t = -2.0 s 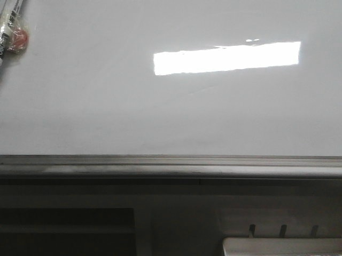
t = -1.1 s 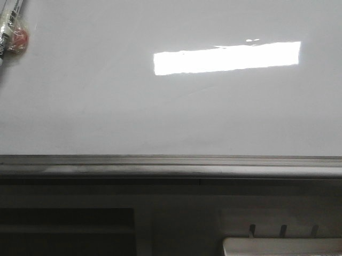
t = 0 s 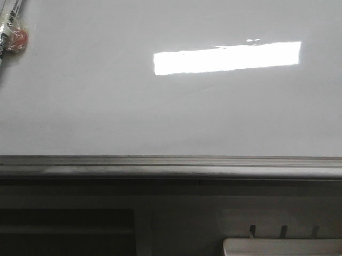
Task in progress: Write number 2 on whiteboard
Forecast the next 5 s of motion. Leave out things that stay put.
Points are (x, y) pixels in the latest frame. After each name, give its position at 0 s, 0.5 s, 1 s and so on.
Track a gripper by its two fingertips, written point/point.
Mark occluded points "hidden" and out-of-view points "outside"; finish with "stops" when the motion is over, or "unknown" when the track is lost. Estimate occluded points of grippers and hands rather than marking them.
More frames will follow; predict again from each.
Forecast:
black whiteboard marker with taped red magnet: (7, 28) (7, 28) (7, 28) (24, 25) hidden hidden hidden hidden hidden hidden hidden
left gripper: outside outside (25, 54)/(1, 41) (30, 59)/(10, 41) outside outside outside outside outside outside outside

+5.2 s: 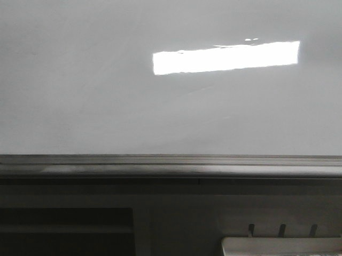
black whiteboard marker with taped red magnet: hidden (26, 2) (78, 5) (95, 16) (115, 18) (106, 60) (98, 101) (161, 94) hidden hidden hidden
right gripper: outside outside outside (99, 9)/(94, 1) (123, 10)/(117, 3) (110, 50)/(102, 19) (96, 91)/(87, 35) (162, 82)/(164, 50) outside outside outside

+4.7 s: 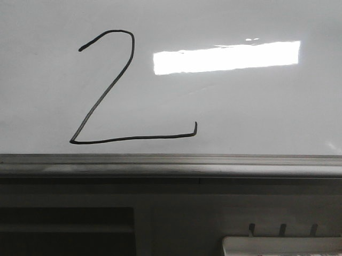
black whiteboard marker with taped red magnet: hidden hidden hidden hidden hidden hidden hidden (9, 32) (19, 35) stops
left gripper: outside outside outside outside outside outside outside (20, 64)/(4, 15) (36, 64)/(19, 14) outside outside

